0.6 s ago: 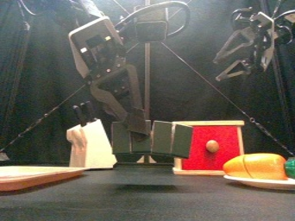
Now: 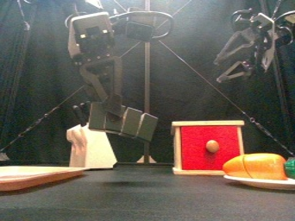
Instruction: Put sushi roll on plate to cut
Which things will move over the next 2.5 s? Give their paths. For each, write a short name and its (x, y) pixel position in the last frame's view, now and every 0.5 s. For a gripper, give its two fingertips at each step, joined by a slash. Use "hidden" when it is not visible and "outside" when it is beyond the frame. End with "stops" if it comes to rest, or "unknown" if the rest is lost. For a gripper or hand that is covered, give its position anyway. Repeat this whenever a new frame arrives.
dark green toy sushi roll: (123, 122) (88, 130) (52, 139) (30, 147) (28, 153) (26, 160)
left gripper: (116, 116)/(114, 122) (78, 124)/(87, 131) (41, 133)/(60, 139) (17, 139)/(46, 145) (13, 142)/(49, 147) (9, 145)/(51, 148)

